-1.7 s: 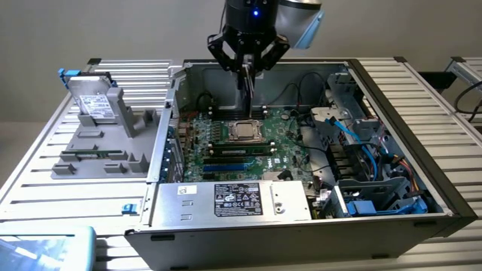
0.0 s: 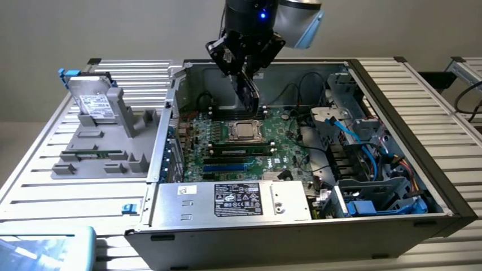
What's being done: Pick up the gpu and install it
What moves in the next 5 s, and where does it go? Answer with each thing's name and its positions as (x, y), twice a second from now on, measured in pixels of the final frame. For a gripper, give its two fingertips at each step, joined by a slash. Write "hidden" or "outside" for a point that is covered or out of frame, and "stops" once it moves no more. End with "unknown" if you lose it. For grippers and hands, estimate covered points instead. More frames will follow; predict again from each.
graphics card: (243, 83) (242, 83) (241, 83) (240, 83) (238, 83) (237, 84) (236, 84) (235, 85) (235, 87) stops
gripper: (245, 84)/(236, 86) (245, 84)/(236, 86) (243, 84)/(235, 87) (242, 85)/(235, 88) (241, 85)/(234, 88) (240, 85)/(234, 89) (239, 86)/(233, 90) (239, 87)/(234, 91) (240, 88)/(236, 93) (242, 90)/(238, 95) (243, 92)/(239, 97)

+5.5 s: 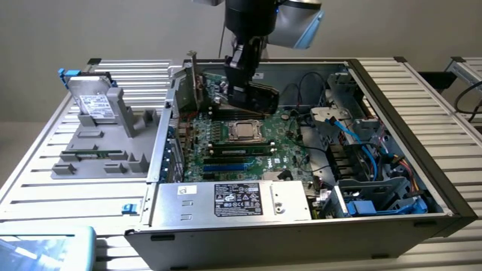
graphics card: (236, 92) (236, 94) (236, 96) (236, 98) (236, 99) (236, 101) (236, 102) (235, 104) (233, 108) (231, 113) (230, 117)
gripper: (243, 93)/(240, 98) (243, 94)/(241, 99) (243, 95)/(242, 101) (243, 97)/(242, 102) (243, 98)/(243, 104) (243, 99)/(244, 105) (243, 100)/(243, 106) (242, 103)/(243, 108) (239, 106)/(240, 112) (237, 111)/(238, 117) (236, 116)/(237, 122)

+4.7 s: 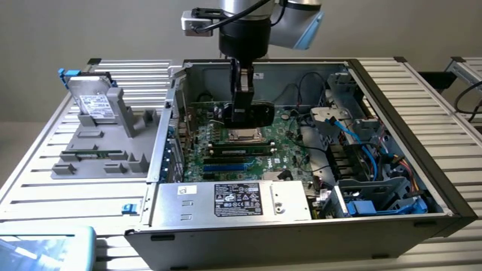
graphics card: (230, 114) (230, 118) (230, 121) (230, 125) (229, 129) (228, 132) (227, 136) (226, 139) stops
gripper: (237, 113)/(237, 119) (236, 119)/(237, 125) (236, 122)/(237, 129) (236, 124)/(237, 130) (235, 127)/(236, 133) (234, 131)/(235, 138) (234, 134)/(234, 140) stops

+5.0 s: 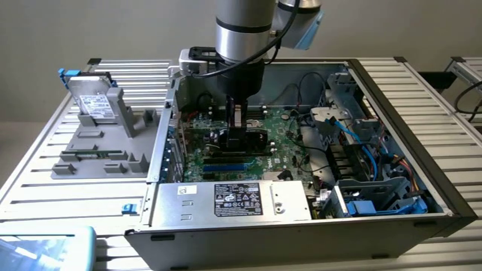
graphics card: (225, 140) (225, 140) (225, 141) (225, 141) (225, 142) (225, 142) (225, 144) (225, 147) (224, 149) stops
gripper: (232, 137)/(232, 144) (232, 138)/(233, 144) (232, 138)/(233, 144) (232, 139)/(233, 145) (232, 139)/(232, 146) (232, 139)/(232, 146) (232, 142)/(232, 148) (232, 145)/(232, 152) (231, 147)/(231, 154) stops

